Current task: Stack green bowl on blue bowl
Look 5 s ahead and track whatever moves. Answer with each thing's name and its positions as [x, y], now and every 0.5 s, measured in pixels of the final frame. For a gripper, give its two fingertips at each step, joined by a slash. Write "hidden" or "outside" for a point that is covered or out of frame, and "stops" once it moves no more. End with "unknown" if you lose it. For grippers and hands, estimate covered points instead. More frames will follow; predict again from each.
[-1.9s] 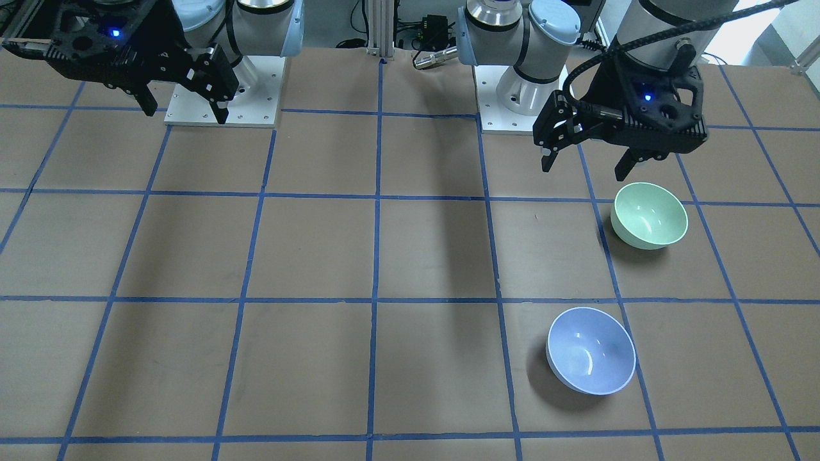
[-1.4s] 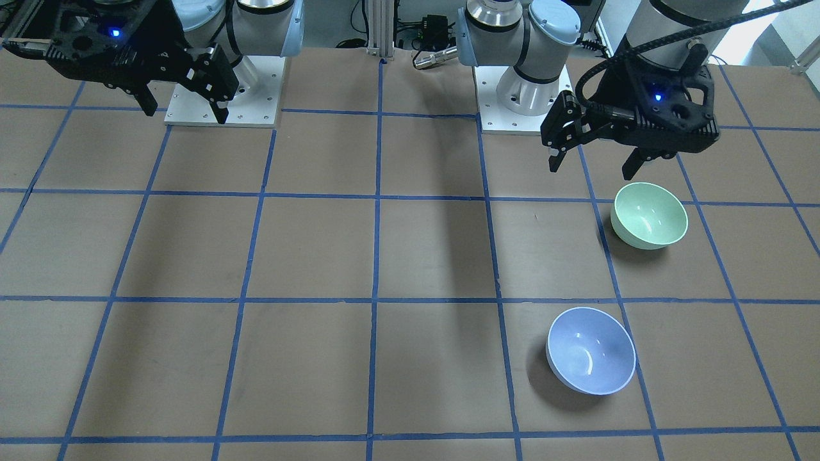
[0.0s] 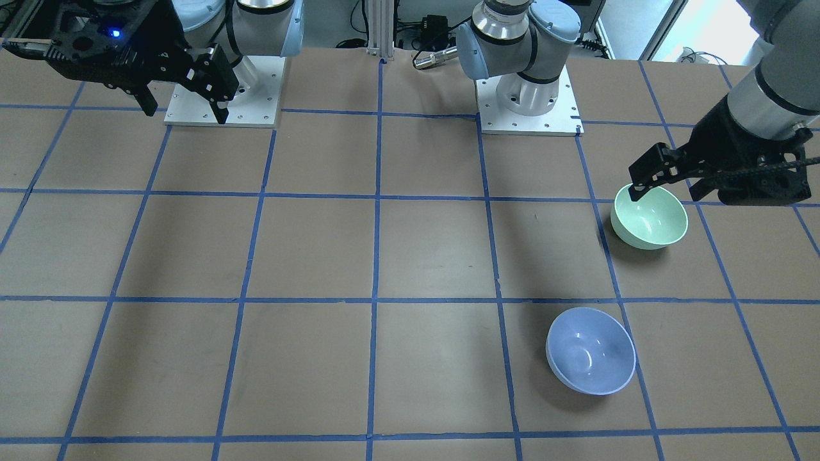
robot's left gripper: [688, 196]/[633, 196] [708, 201]/[658, 195] [723, 208]/[679, 202] [716, 217]/[676, 210] [703, 225]/[666, 215] [695, 221]/[661, 214] [683, 219]/[650, 213] [680, 221]/[647, 215] [673, 223]/[646, 219] [659, 224]/[654, 223] [659, 224]/[654, 223]

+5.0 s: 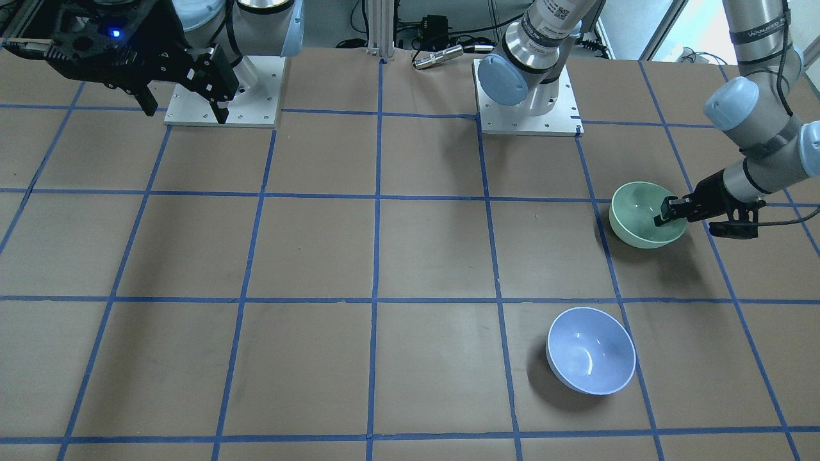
green bowl: [648, 215] [648, 214] [647, 214] [647, 213] [657, 221] [668, 230] [651, 266] [640, 292] [630, 318] [616, 337] [596, 347]
robot's left gripper: [659, 224]/[654, 223] [659, 223]/[655, 223] [660, 223]/[656, 222] [660, 220]/[656, 220] [668, 219]/[664, 219] [676, 240]/[672, 239] [661, 271]/[657, 271] [637, 305]/[633, 305] [635, 325]/[631, 325] [633, 335]/[629, 335] [634, 336]/[626, 337]

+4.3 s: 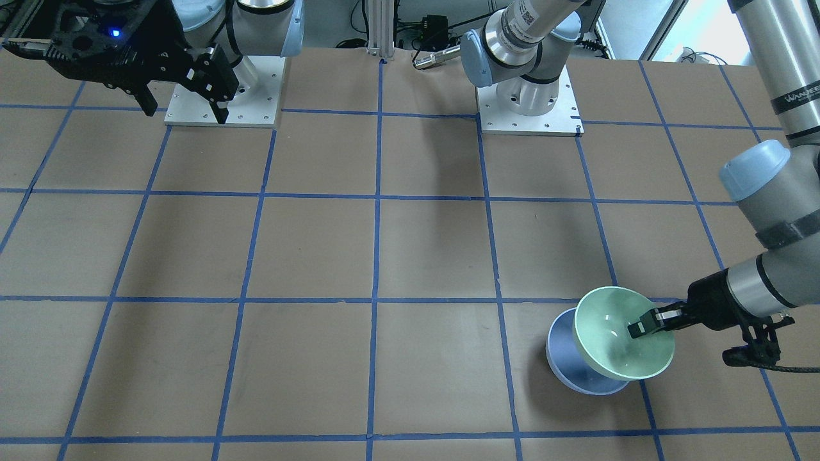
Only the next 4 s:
green bowl: [624, 333] [604, 343] [595, 348] stops
robot's left gripper: [634, 331]/[630, 332] [632, 336]/[628, 337] [646, 332]/[622, 335] [649, 311]/[601, 312] [614, 261]/[557, 257] [587, 210]/[523, 203] [592, 183]/[526, 176] stops

